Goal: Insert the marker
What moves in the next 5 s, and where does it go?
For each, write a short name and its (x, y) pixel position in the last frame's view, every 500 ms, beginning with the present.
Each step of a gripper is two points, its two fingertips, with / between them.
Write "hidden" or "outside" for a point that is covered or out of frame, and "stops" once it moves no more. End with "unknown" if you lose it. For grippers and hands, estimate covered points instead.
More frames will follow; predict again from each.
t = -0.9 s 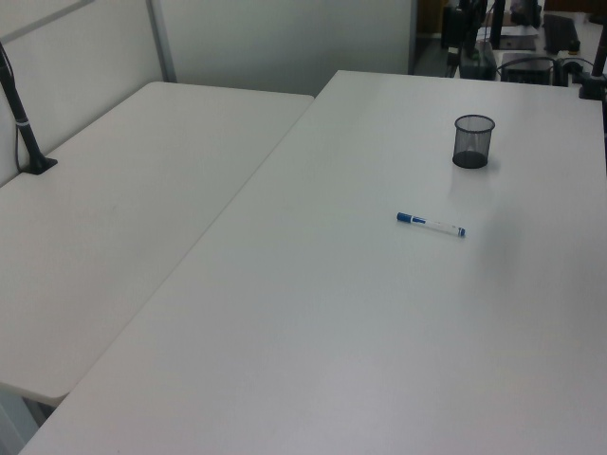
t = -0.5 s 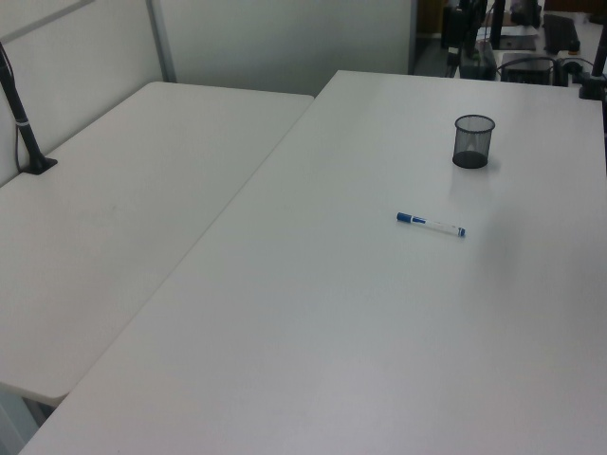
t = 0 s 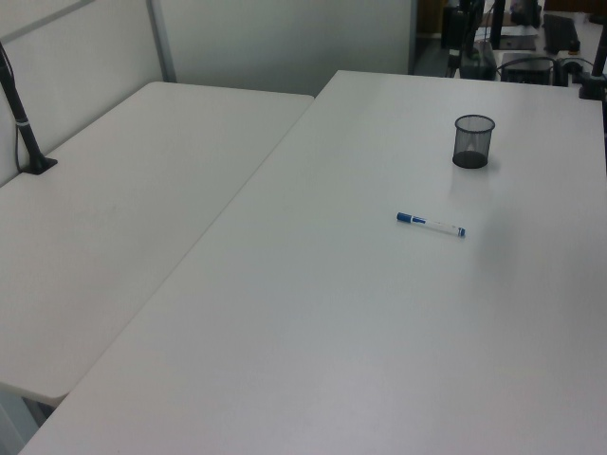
blue and white marker: (431, 225) (431, 225) (431, 225) (431, 225) (431, 225) (428, 218) (430, 155) (437, 90) (454, 85) (464, 102) (463, 108)
gripper: (466, 51)/(453, 67) (449, 104)/(445, 124) (424, 169)/(412, 190) (414, 196)/(403, 212) (413, 213)/(404, 228) (408, 217)/(405, 221) (407, 148)/(403, 151) (419, 67)/(415, 70) (440, 70)/(437, 74) (450, 91)/(447, 95) (448, 98)/(445, 102)

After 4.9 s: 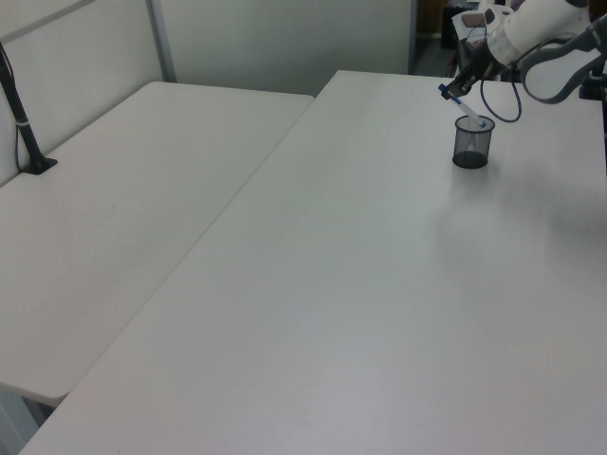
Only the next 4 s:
blue and white marker: (462, 105) (465, 116) (477, 112) (479, 127) stops
black mesh pen holder: (472, 141) (472, 141) (483, 140) stops
gripper: (447, 93)/(445, 98) (452, 105)/(449, 109) (464, 98)/(461, 102) (465, 96)/(459, 103) (466, 80)/(455, 91) (466, 51)/(443, 65) (472, 43)/(448, 53) (455, 67)/(431, 79) (447, 67)/(430, 83)

